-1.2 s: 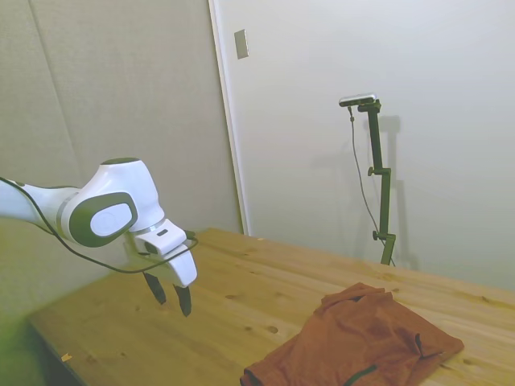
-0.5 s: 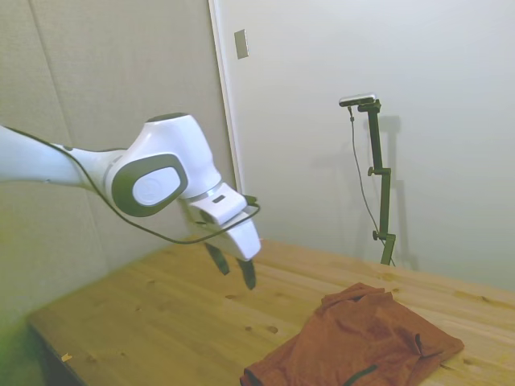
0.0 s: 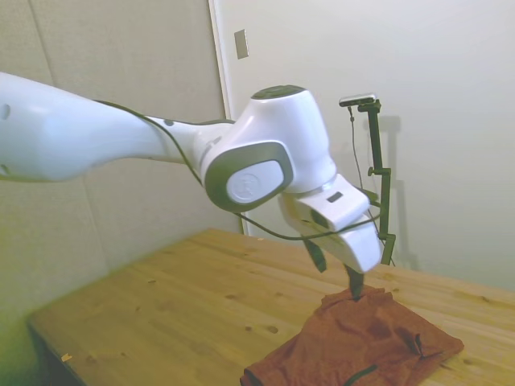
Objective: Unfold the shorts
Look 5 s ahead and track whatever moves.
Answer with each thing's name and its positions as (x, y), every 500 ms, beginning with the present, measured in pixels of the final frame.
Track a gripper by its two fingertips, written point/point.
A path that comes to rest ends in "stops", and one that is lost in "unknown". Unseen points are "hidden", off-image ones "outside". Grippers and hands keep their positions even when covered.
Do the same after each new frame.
rust-brown shorts: (356, 347) (356, 347) (356, 347) (356, 347) (356, 347) (356, 347) (354, 346) (350, 341) (346, 337) (343, 336) (340, 335)
gripper: (356, 293)/(326, 270) (431, 331)/(398, 297) (427, 347)/(399, 312) (419, 357)/(393, 322) (412, 357)/(394, 331) (404, 347)/(398, 338) (399, 337)/(399, 337) (353, 283)/(353, 283) (285, 251)/(285, 251) (268, 258)/(268, 258) (263, 246)/(259, 244)

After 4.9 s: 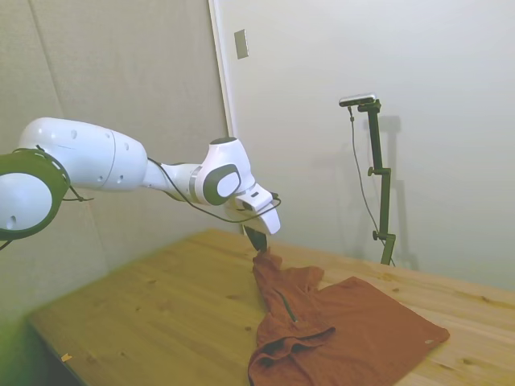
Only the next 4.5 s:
rust-brown shorts: (340, 335) (340, 335) (340, 335) (340, 335) (340, 335) (339, 335) (338, 333) (336, 332) (319, 331) (301, 330)
gripper: (264, 248)/(261, 247) (274, 247)/(261, 243) (326, 283)/(293, 278) (345, 328)/(309, 318) (338, 333)/(303, 322) (333, 330)/(308, 322) (325, 328)/(315, 325) (303, 306)/(302, 306) (227, 296)/(227, 296) (185, 317)/(185, 317)

